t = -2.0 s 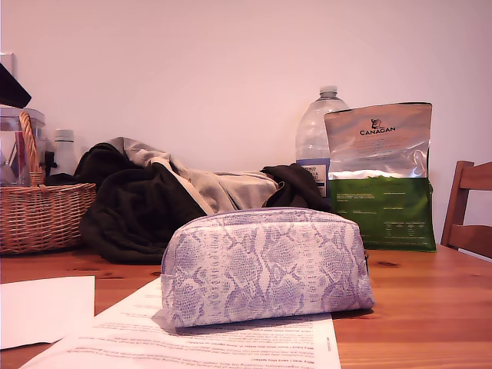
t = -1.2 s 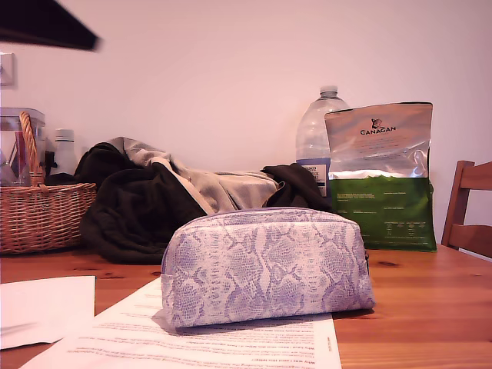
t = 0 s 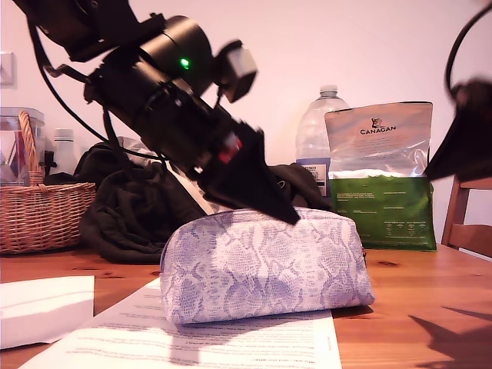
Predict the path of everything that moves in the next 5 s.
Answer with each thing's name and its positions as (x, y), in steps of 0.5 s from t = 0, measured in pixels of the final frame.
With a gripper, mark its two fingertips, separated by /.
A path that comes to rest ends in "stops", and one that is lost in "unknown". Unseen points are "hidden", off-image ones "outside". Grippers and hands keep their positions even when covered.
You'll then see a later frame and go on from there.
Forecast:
purple snakeskin zip pouch: (264, 266) (266, 271) (264, 194) (258, 174) (256, 156) (258, 153) (261, 150) (272, 188) (282, 225) (291, 255) (291, 255)
printed paper sheet: (214, 323) (214, 323) (214, 323) (214, 323) (214, 323) (214, 323) (212, 323) (201, 321) (190, 319) (181, 318) (181, 318)
robot's left gripper: (283, 225)/(298, 223) (287, 233)/(288, 234) (280, 154)/(280, 154) (274, 120)/(274, 120) (281, 107)/(280, 107) (285, 104)/(285, 104) (287, 88)/(287, 88) (279, 102)/(279, 102) (296, 203)/(296, 203) (296, 225)/(296, 226) (296, 219)/(300, 228)
robot's right gripper: (427, 176)/(456, 177) (405, 207)/(428, 199) (379, 181)/(400, 177) (369, 174)/(389, 171) (358, 167)/(374, 164) (356, 175)/(364, 173) (362, 182)/(363, 181) (371, 177)/(372, 177) (391, 192)/(392, 191) (396, 251)/(397, 250) (398, 250)/(399, 249)

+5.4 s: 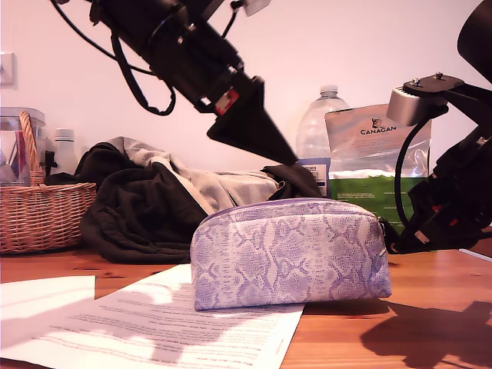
purple snakeskin zip pouch: (291, 255) (291, 255) (290, 254) (287, 250) (280, 252) (275, 254) stops
printed paper sheet: (181, 318) (181, 318) (182, 318) (185, 319) (178, 319) (173, 318) stops
robot's left gripper: (285, 155)/(292, 164) (273, 188)/(281, 196) (276, 221)/(285, 232) (277, 228)/(279, 231) (270, 236)/(270, 237) (268, 238)/(268, 239) stops
robot's right gripper: (398, 250)/(399, 249) (399, 250)/(399, 249) (398, 250)/(399, 249) (391, 233)/(391, 232) (385, 215)/(386, 214) (356, 180)/(356, 180) (339, 161)/(339, 161) (348, 160)/(358, 159) (363, 183)/(372, 184) (360, 183)/(363, 176) (352, 201)/(354, 198)

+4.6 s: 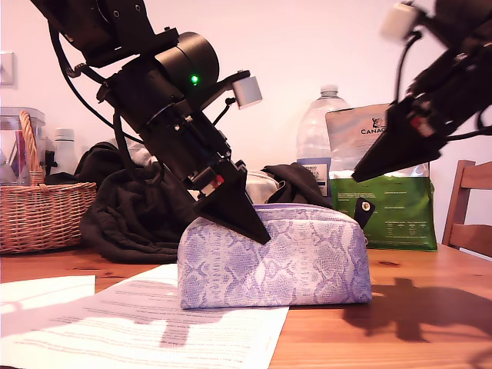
purple snakeskin zip pouch: (274, 257) (274, 257) (273, 256) (272, 256) (271, 251) (273, 242) (276, 235) (273, 232) (277, 230) (281, 251) (272, 240)
printed paper sheet: (170, 318) (170, 318) (170, 318) (171, 319) (176, 320) (191, 322) (206, 324) (207, 324) (206, 321) (180, 317) (176, 317)
robot's right gripper: (354, 181)/(357, 174) (352, 199)/(354, 195) (362, 219)/(362, 216) (367, 227)/(367, 226) (354, 187)/(354, 187) (329, 186)/(329, 185) (310, 158)/(311, 158) (279, 145)/(280, 145) (263, 135)/(264, 136) (304, 155)/(313, 155) (350, 167)/(356, 166)

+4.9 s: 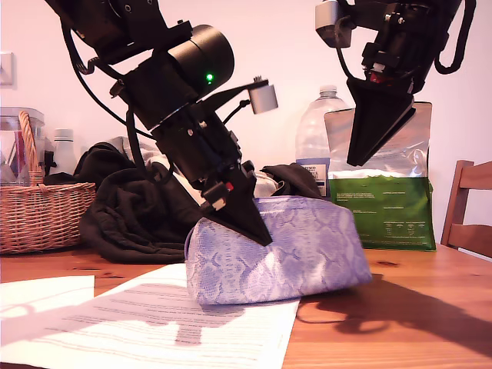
purple snakeskin zip pouch: (276, 251) (258, 200) (245, 184) (238, 161) (241, 160) (219, 143) (159, 100) (127, 75) (137, 78) (135, 81) (136, 84)
robot's left gripper: (269, 242)/(270, 245) (254, 187)/(254, 188) (239, 173)/(239, 174) (234, 149)/(233, 149) (231, 128)/(231, 129) (232, 71)/(237, 75) (165, 78)/(175, 78) (174, 54)/(181, 49) (182, 12)/(186, 8) (187, 20)/(190, 23) (186, 31)/(187, 38)
robot's right gripper: (351, 167)/(356, 167) (341, 162)/(346, 162) (321, 155)/(326, 155) (303, 150)/(306, 152) (298, 152)/(299, 152) (303, 150)/(303, 149) (241, 108)/(241, 106) (199, 32)/(198, 30) (198, 33)/(197, 31) (196, 39)/(195, 37) (187, 35)/(186, 33)

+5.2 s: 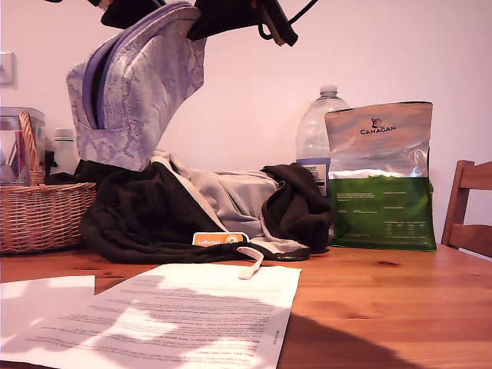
purple snakeskin zip pouch: (136, 85) (137, 85) (146, 86) (168, 87) (179, 93) (200, 104) (234, 122) (284, 160) (285, 198) (300, 198) (303, 203)
robot's left gripper: (188, 35)/(189, 39) (192, 40)/(192, 40) (201, 38)/(201, 39) (205, 40)/(205, 40) (206, 41)/(206, 42) (207, 41)/(207, 41) (201, 61)/(202, 61) (217, 131)/(218, 131) (199, 148)/(199, 148) (189, 188)/(190, 189) (188, 220)/(189, 221)
robot's right gripper: (187, 36)/(186, 33) (190, 41)/(190, 39) (217, 61)/(217, 59) (238, 72)/(238, 71) (251, 78)/(251, 76) (276, 87)/(276, 86) (303, 112)/(304, 112) (338, 129)/(339, 129) (347, 178)/(348, 178) (356, 174)/(358, 174) (357, 176)/(358, 176)

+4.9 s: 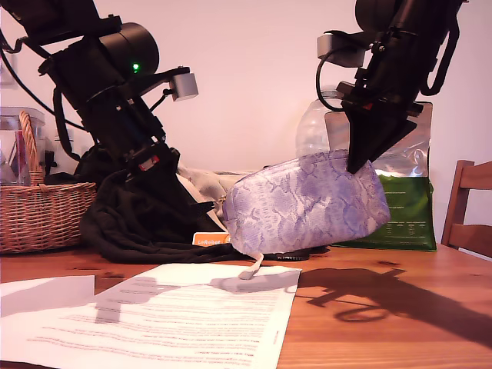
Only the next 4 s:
purple snakeskin zip pouch: (305, 204) (286, 204) (263, 215) (250, 240) (243, 256) (241, 261) stops
printed paper sheet: (171, 317) (171, 317) (168, 317) (159, 318) (155, 317) stops
robot's left gripper: (187, 220)/(187, 220) (180, 218)/(185, 220) (177, 166)/(177, 166) (180, 163)/(180, 163) (178, 119)/(178, 119) (177, 83)/(177, 83) (130, 80)/(130, 80) (55, 65)/(55, 65) (30, 79)/(30, 79)
robot's right gripper: (358, 175)/(359, 175) (323, 176)/(324, 176) (308, 191)/(310, 191) (303, 211)/(318, 211) (338, 198)/(343, 198) (299, 94)/(300, 94) (359, 60)/(360, 60) (474, 71)/(475, 71) outside

